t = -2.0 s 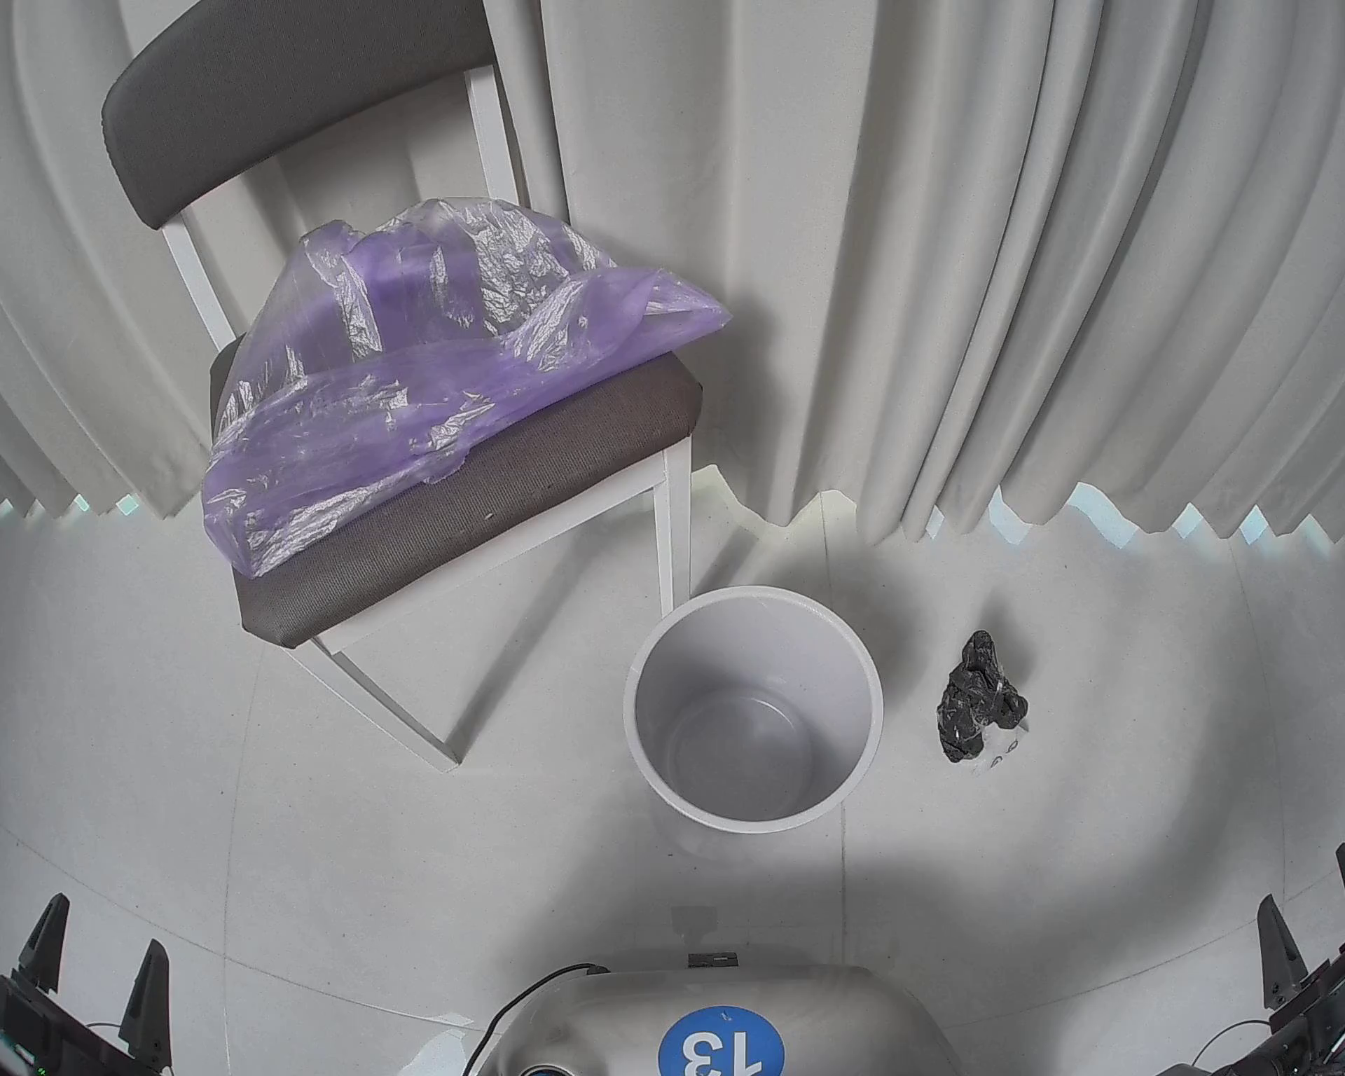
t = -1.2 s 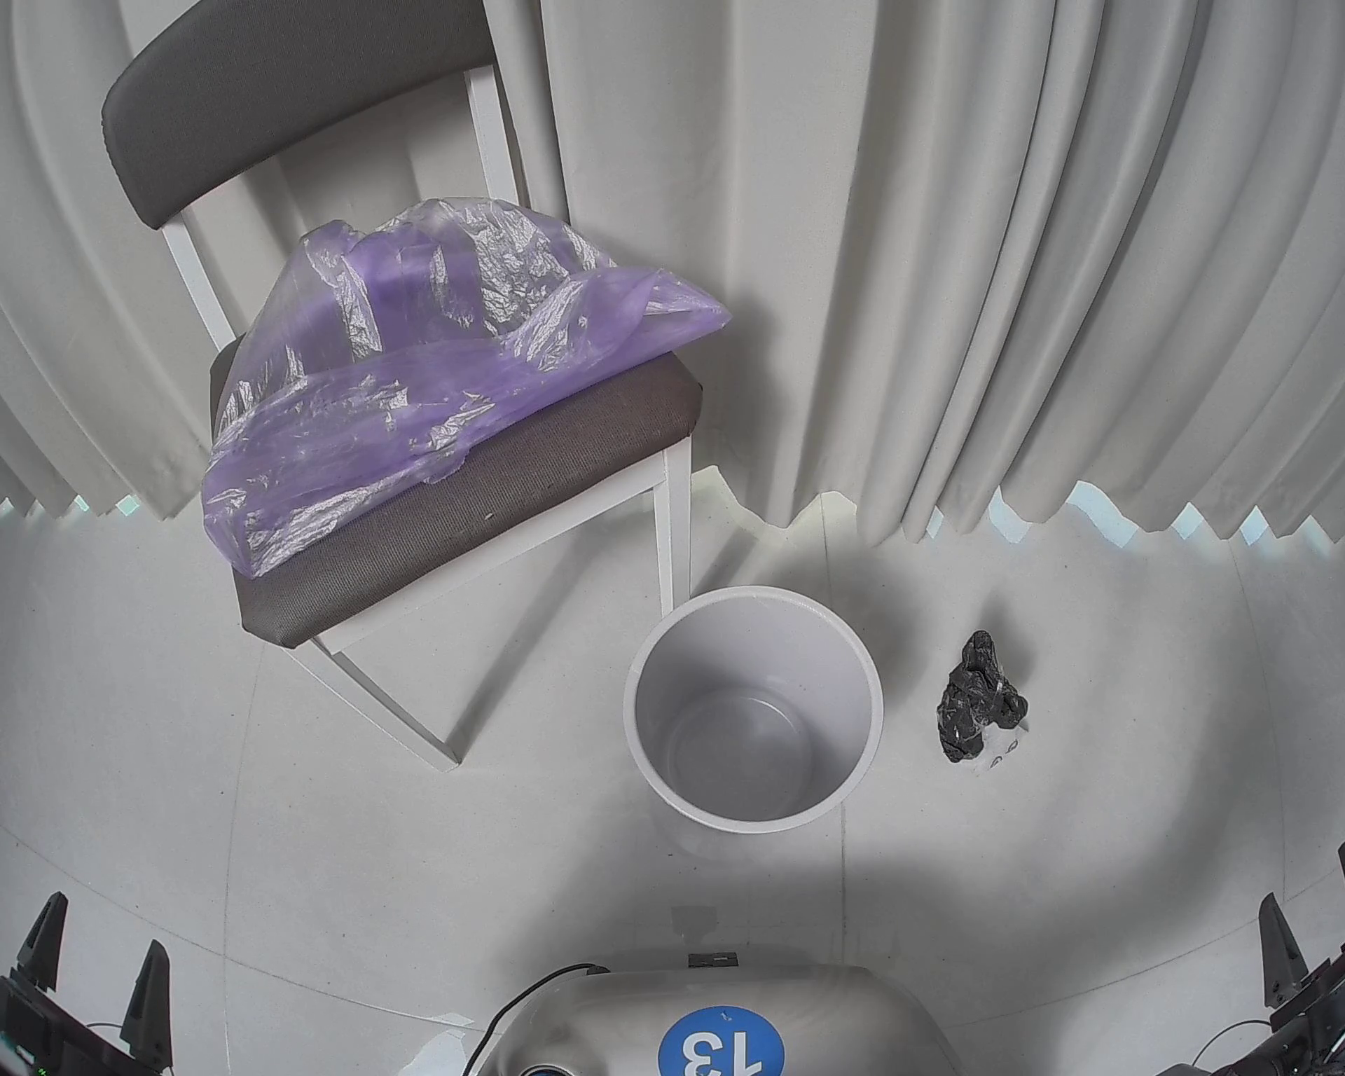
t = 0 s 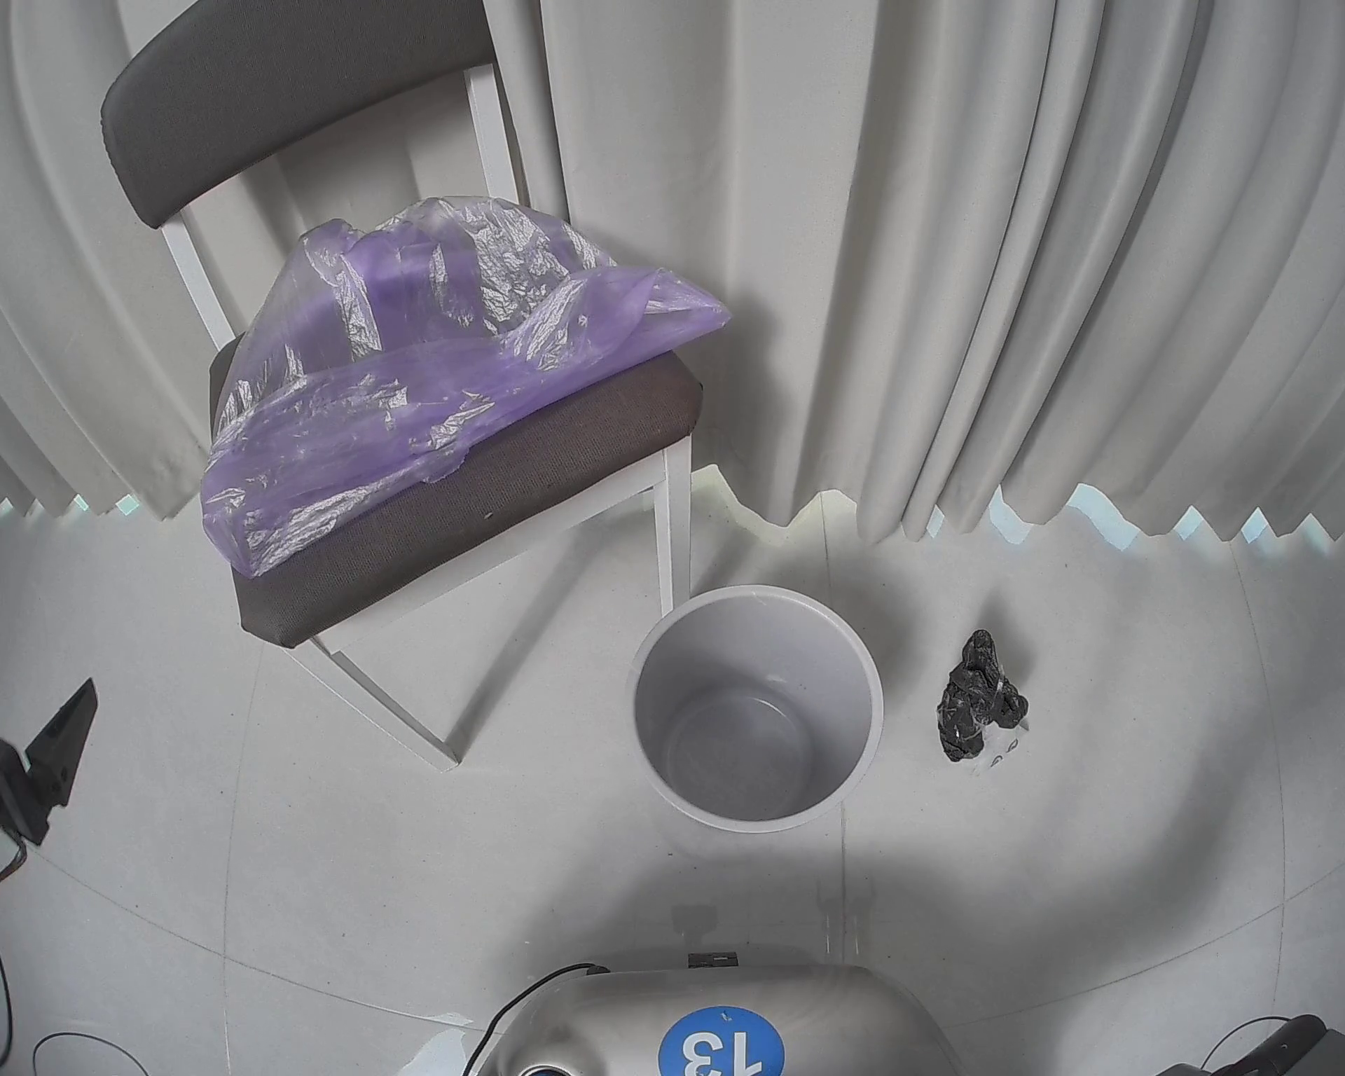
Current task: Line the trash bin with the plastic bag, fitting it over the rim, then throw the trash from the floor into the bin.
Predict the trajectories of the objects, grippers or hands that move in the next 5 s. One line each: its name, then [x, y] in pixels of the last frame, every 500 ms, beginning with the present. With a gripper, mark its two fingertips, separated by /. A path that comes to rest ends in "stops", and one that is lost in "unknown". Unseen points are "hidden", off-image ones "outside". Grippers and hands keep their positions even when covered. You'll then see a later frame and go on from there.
purple plastic bag: [431, 368] [431, 368] [431, 368] [429, 366] [426, 365] [422, 352] [408, 295] [394, 239] [388, 198] [432, 223] [527, 245]
robot's left gripper: [1, 636]/[105, 688] [76, 540]/[179, 578] [120, 542]/[224, 582] [148, 496]/[253, 520] [160, 499]/[250, 521] [198, 496]/[203, 497] [217, 388]/[222, 389] [227, 128]/[233, 128] outside outside outside
robot's right gripper: outside outside outside outside outside outside outside outside [1311, 672]/[1308, 581] [1123, 564]/[1153, 524] [888, 538]/[988, 558]

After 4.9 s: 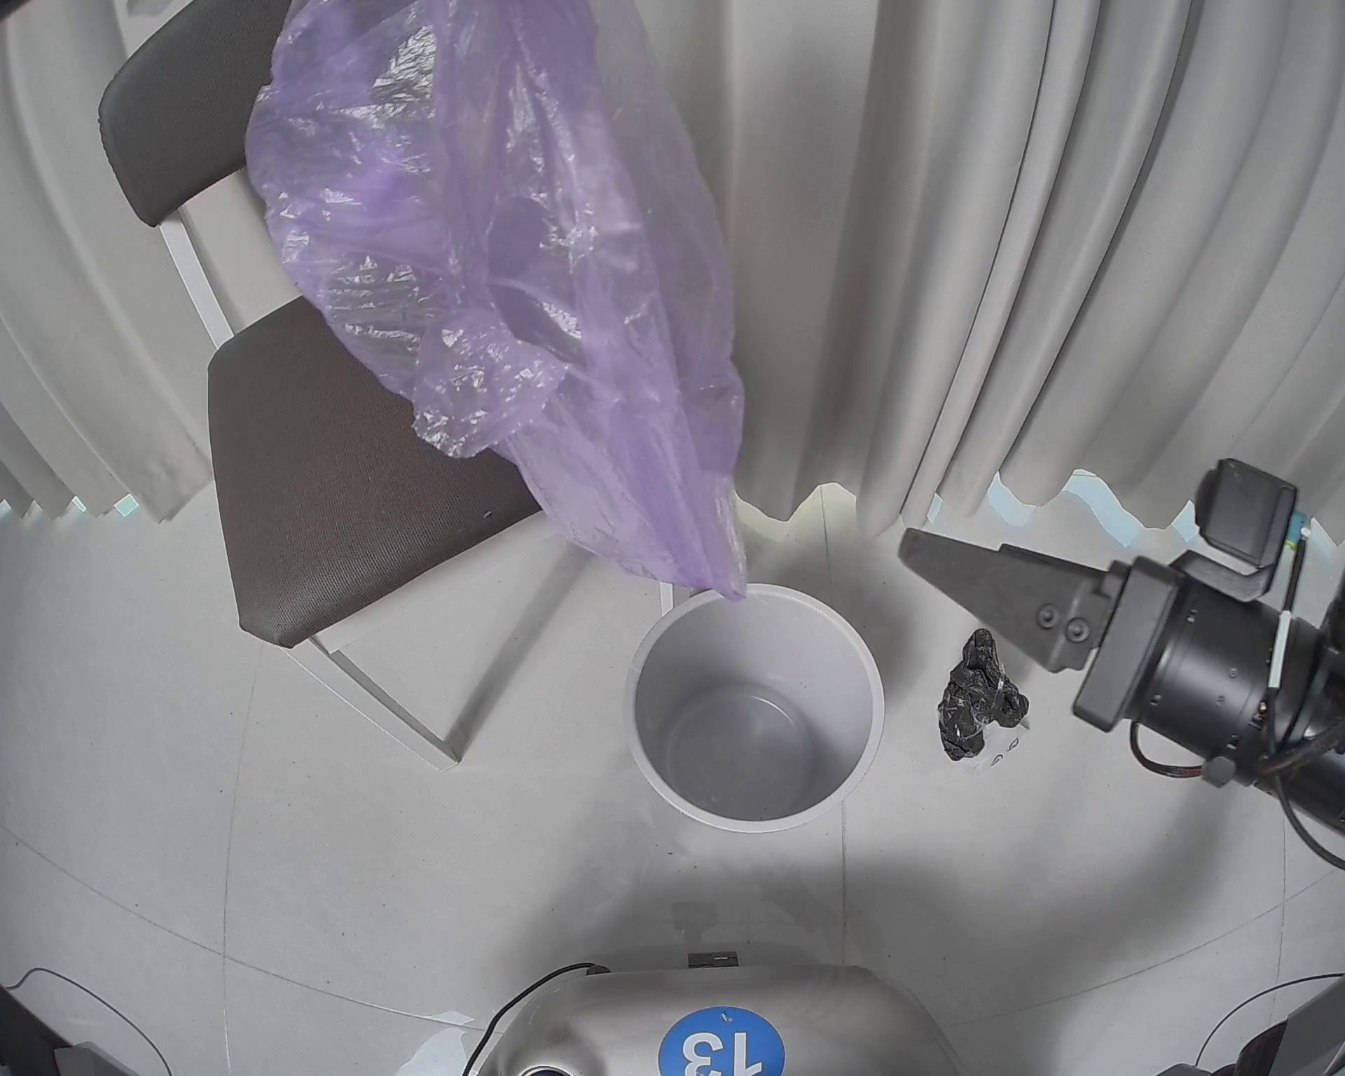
purple plastic bag: [511, 248] [592, 233] [584, 232] [481, 271] [467, 294] [583, 261] [651, 239] [628, 262] [610, 277] [616, 285] [638, 288]
robot's right gripper: [901, 548]/[996, 563] [844, 553]/[951, 584] [861, 475]/[957, 540] [749, 623]/[869, 651] [645, 676]/[776, 700] [668, 587]/[787, 640] [748, 470]/[838, 554] [683, 559]/[787, 626] [627, 644]/[740, 693] [635, 611]/[744, 667] [632, 640]/[738, 689]

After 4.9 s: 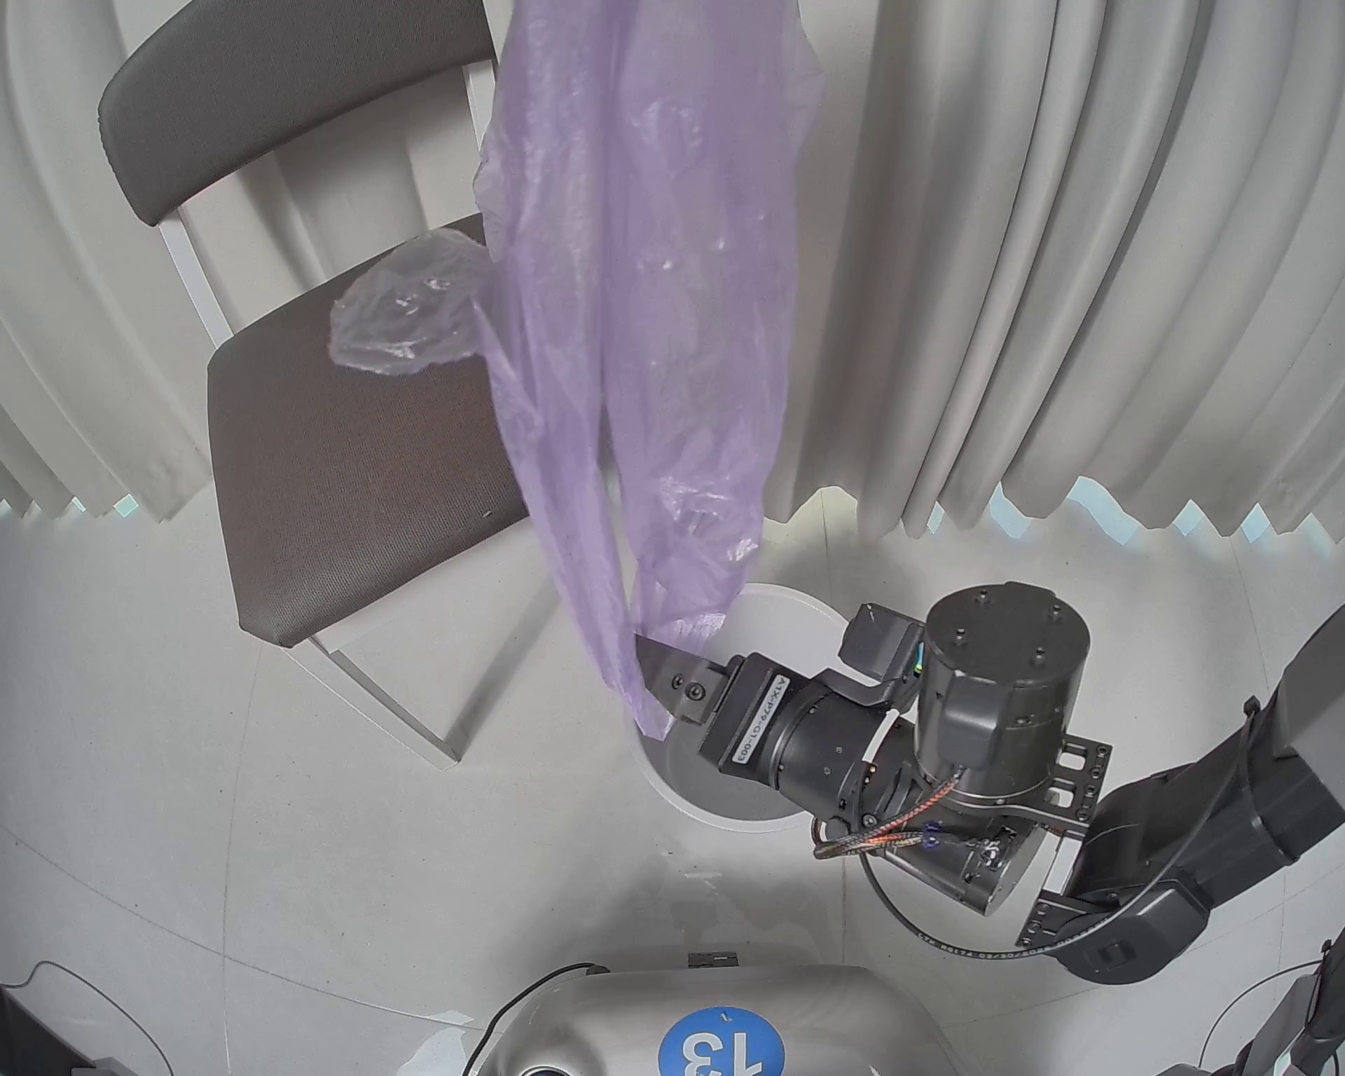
purple plastic bag: [635, 290] [652, 282] [661, 280] [671, 278] [681, 312] [692, 369] [715, 491] [770, 685] [814, 754] [802, 743] [789, 731]
robot's left gripper: outside outside outside outside outside outside [466, 198]/[475, 205] [537, 535]/[544, 542] [709, 688]/[715, 694] [818, 651]/[826, 656] [856, 712]/[864, 715]
robot's right gripper: [626, 644]/[733, 693] [647, 624]/[751, 676] [653, 589]/[752, 648] [660, 601]/[746, 650] [733, 598]/[737, 601] [891, 603]/[895, 605] [1020, 666]/[1024, 664] [1033, 764]/[1036, 760] [945, 729]/[949, 726] [840, 728]/[844, 724] [866, 730]/[870, 727]

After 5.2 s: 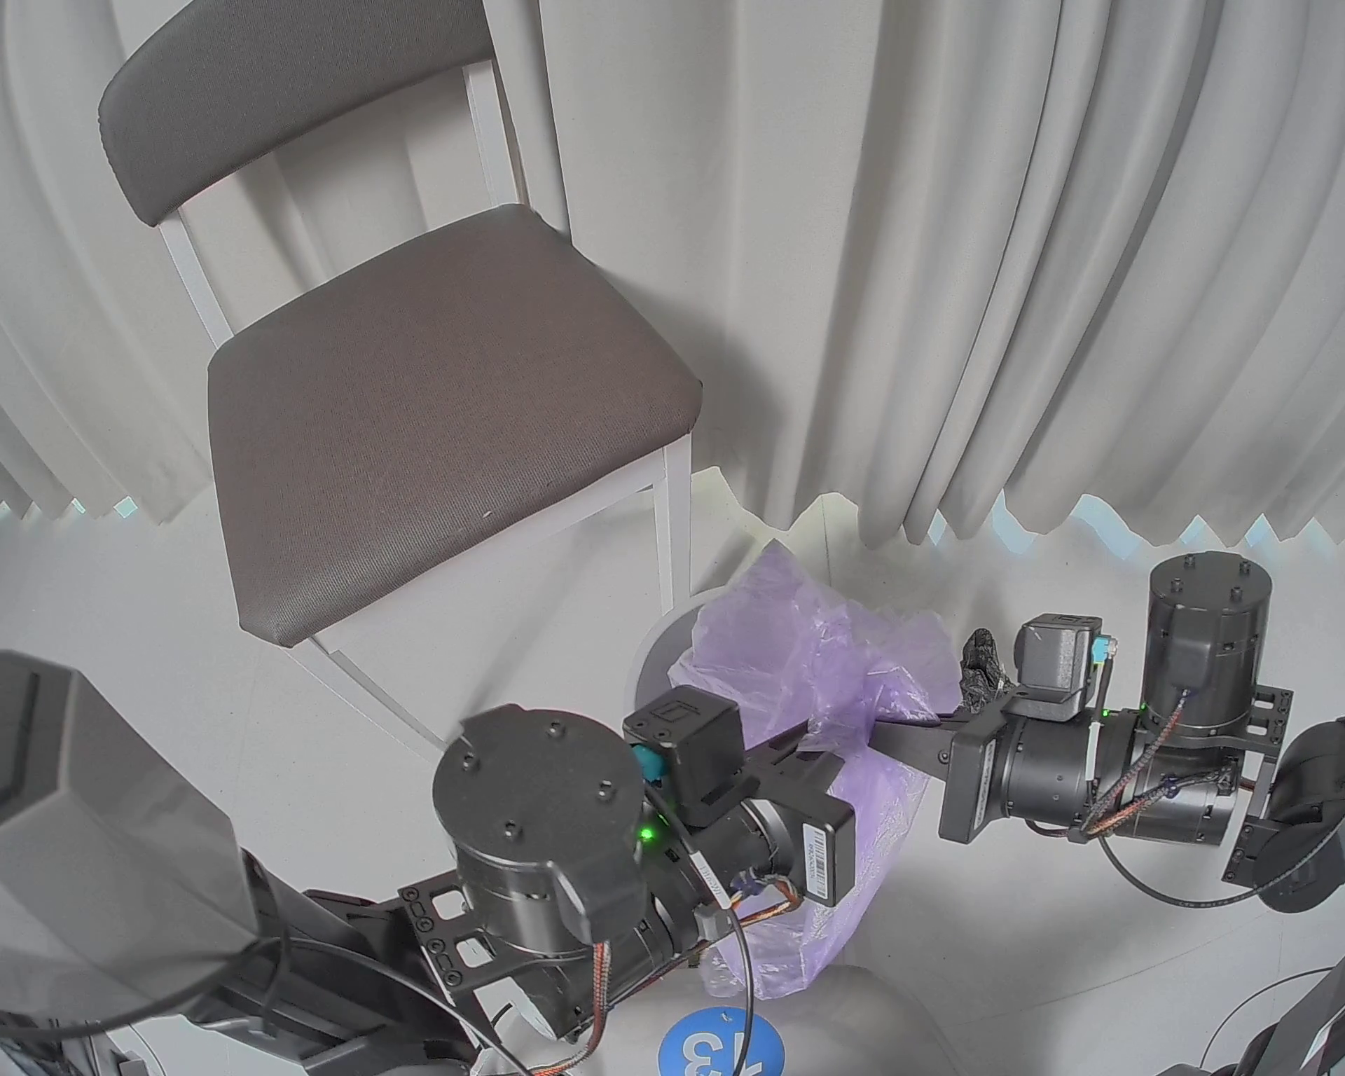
purple plastic bag: [803, 744] [788, 736] [767, 746] [775, 737] [794, 736] [809, 738] [794, 742] [778, 744] [757, 752] [757, 752] [746, 748]
robot's left gripper: [851, 727]/[858, 729] [804, 723]/[810, 724] [771, 712]/[777, 713] [706, 697]/[711, 697] [765, 675]/[770, 674] [776, 684]/[780, 684] [729, 708]/[733, 707] [618, 722]/[622, 724] [565, 727]/[569, 729] [566, 698]/[571, 699] [568, 666]/[572, 667]
robot's right gripper: [858, 729]/[862, 727] [848, 695]/[852, 694] [829, 667]/[833, 667] [872, 626]/[875, 627] [914, 632]/[918, 633] [918, 644]/[922, 645] [906, 653]/[909, 654] [921, 664]/[924, 664] [940, 723]/[944, 721] [956, 773]/[959, 770] [907, 789]/[910, 787]

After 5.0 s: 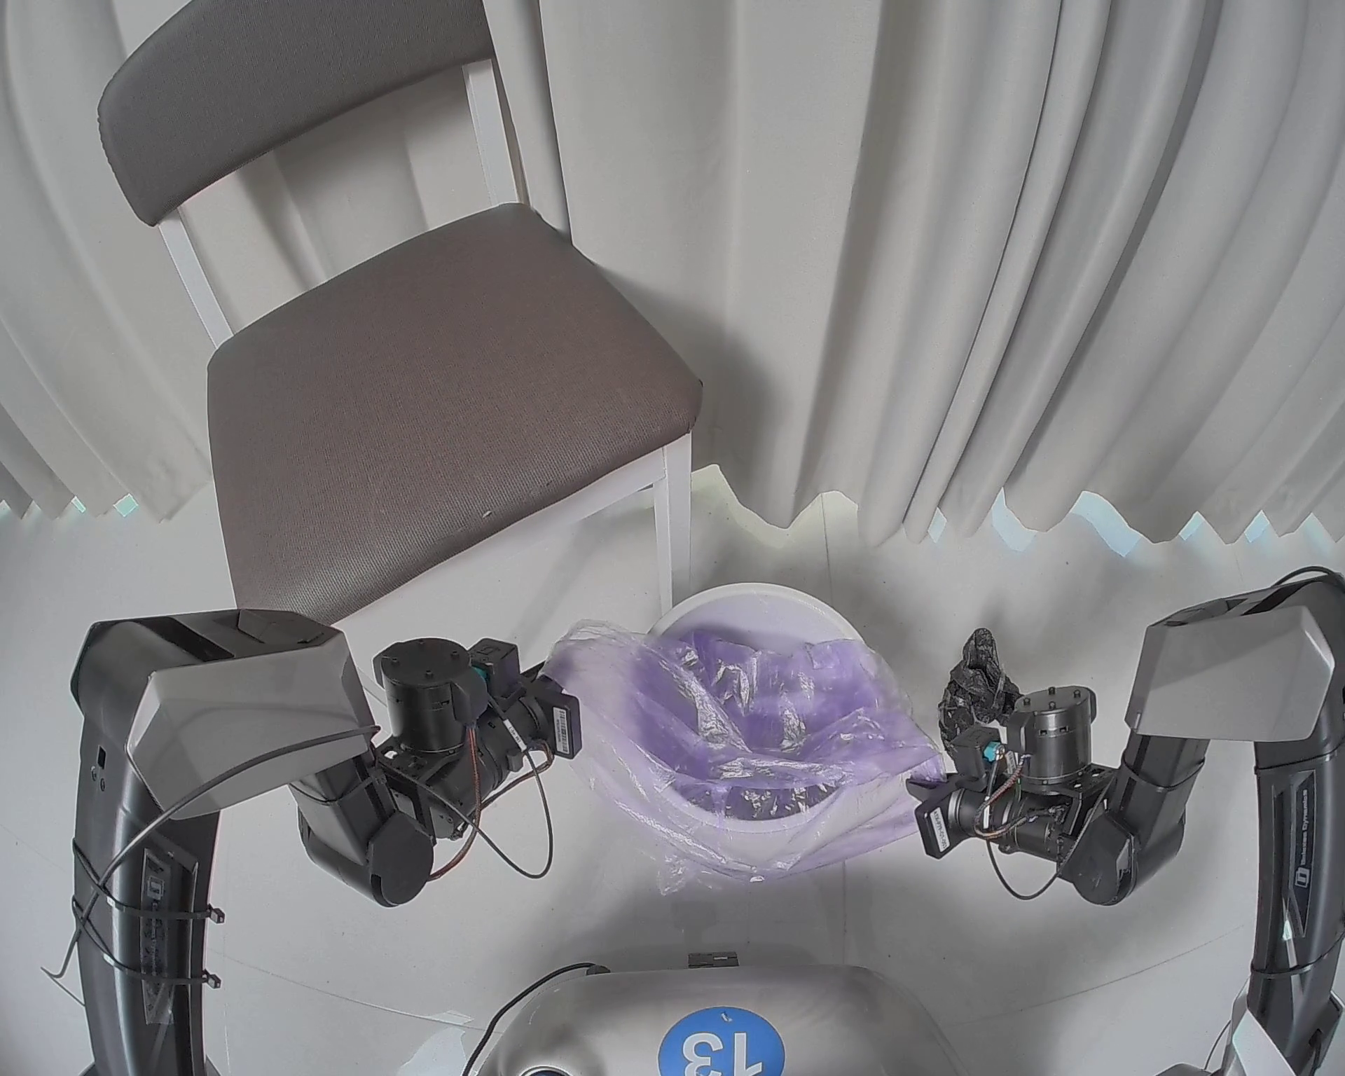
robot's left gripper: [568, 666]/[572, 667] [578, 646]/[582, 647] [581, 649]/[585, 651] [588, 671]/[592, 672] [593, 684]/[597, 685] [592, 682]/[597, 683] [544, 679]/[634, 703] [534, 678]/[624, 701] [531, 677]/[620, 699] stops
robot's right gripper: [907, 789]/[910, 787] [893, 761]/[896, 760] [870, 800]/[945, 757] [899, 822]/[968, 763] [842, 776]/[921, 706] [827, 840]/[866, 724] [797, 835]/[820, 720] [786, 844]/[806, 732] [797, 786]/[798, 781] [799, 751]/[800, 746] [828, 629]/[829, 624]

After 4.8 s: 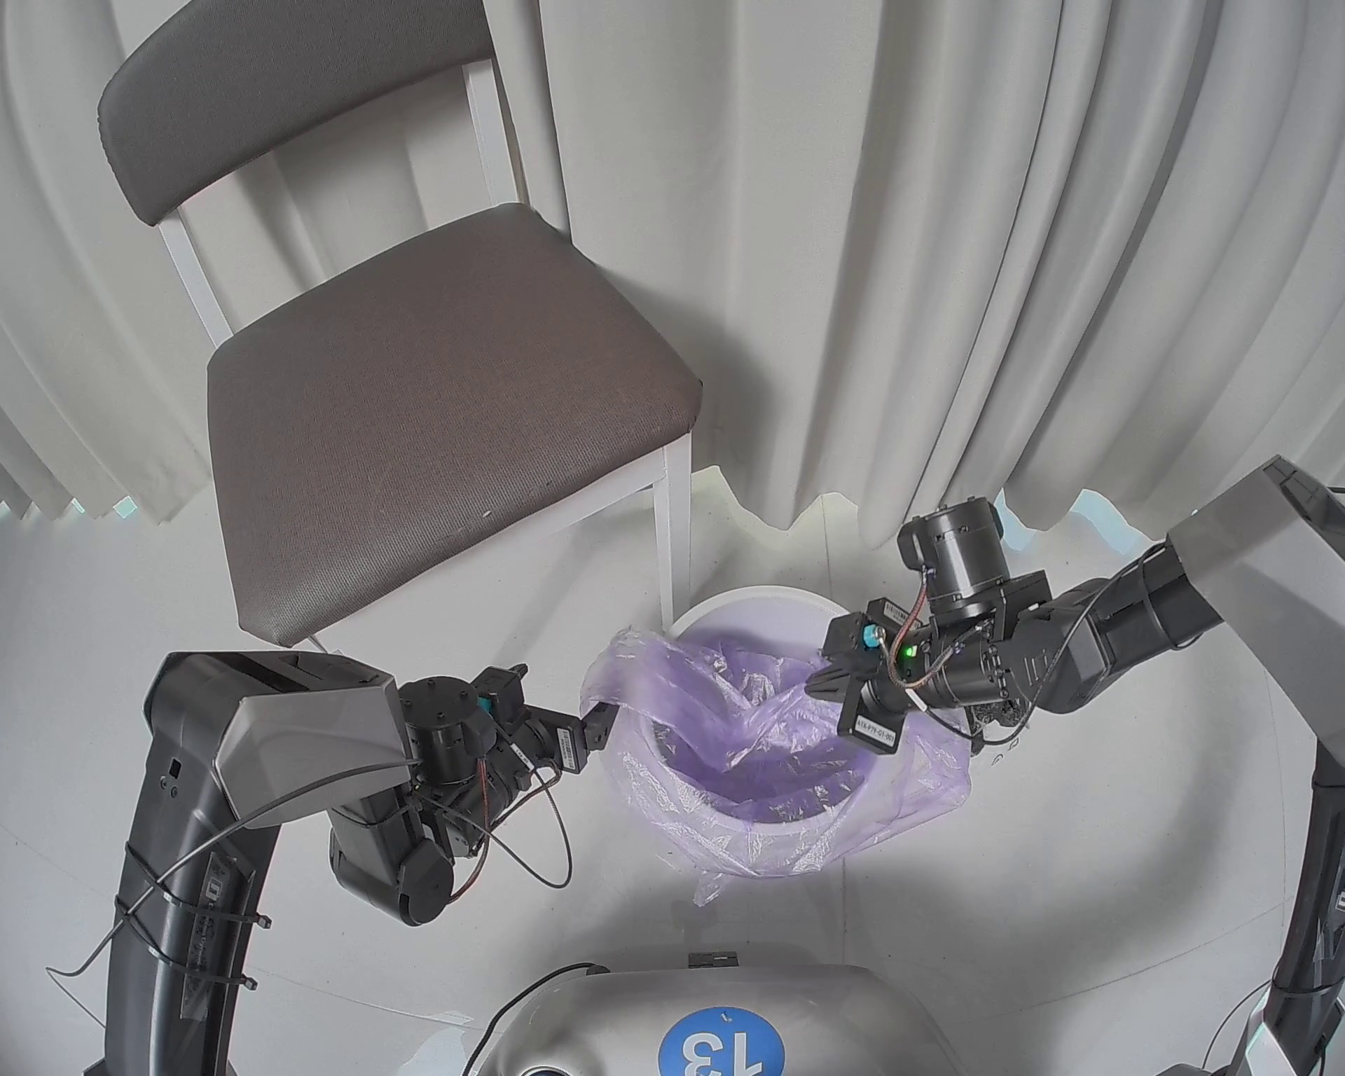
purple plastic bag: [767, 752] [769, 731] [770, 709] [771, 691] [771, 691] [771, 691] [771, 691] [771, 690] [771, 689] [773, 700] [778, 710]
robot's left gripper: [529, 673]/[619, 695] [522, 665]/[611, 685] [513, 645]/[603, 662] [506, 634]/[596, 650] [507, 631]/[597, 647] [523, 617]/[616, 632] [553, 616]/[648, 629] [534, 614]/[626, 622] [525, 621]/[614, 623] [525, 638]/[614, 641] [527, 687]/[615, 694]
robot's right gripper: [813, 681]/[815, 676] [847, 560]/[849, 556] [852, 521]/[855, 517] [838, 524]/[841, 521] [810, 559]/[879, 493] [858, 590]/[932, 522] [871, 619]/[951, 554] [888, 593]/[969, 537] [867, 578]/[950, 536] [876, 591]/[958, 556] [872, 604]/[953, 573]

